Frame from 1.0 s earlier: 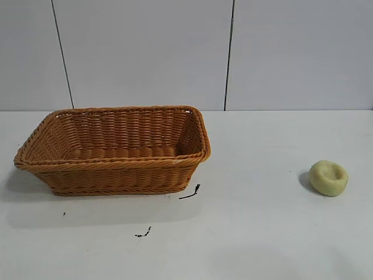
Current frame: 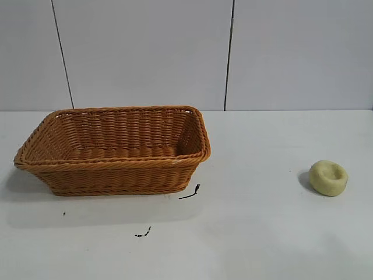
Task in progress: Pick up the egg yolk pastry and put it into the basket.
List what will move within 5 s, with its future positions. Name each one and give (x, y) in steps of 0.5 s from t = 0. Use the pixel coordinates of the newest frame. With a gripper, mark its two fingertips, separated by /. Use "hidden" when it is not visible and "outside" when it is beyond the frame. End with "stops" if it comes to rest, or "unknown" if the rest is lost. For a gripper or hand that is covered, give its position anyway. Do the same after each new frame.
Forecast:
pale yellow egg yolk pastry: (328, 178) (328, 178) (328, 178) (328, 178) (329, 176) (330, 172) (291, 137) (242, 93) (175, 72) (150, 120) (138, 152)
black robot gripper: outside outside (325, 125)/(372, 125) (307, 160)/(359, 160) (306, 174)/(350, 171) (317, 177)/(345, 169) (279, 144)/(305, 132) (230, 101)/(256, 87) (164, 80)/(189, 64) (136, 121)/(162, 109) (120, 132)/(155, 124)

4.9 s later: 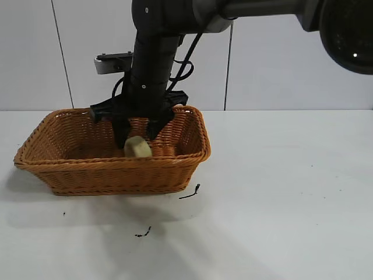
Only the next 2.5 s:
black robot gripper: (121, 148)/(152, 140) (119, 79)/(167, 73) (221, 62)/(264, 58) (280, 41)/(325, 40) (331, 26)/(365, 27) outside

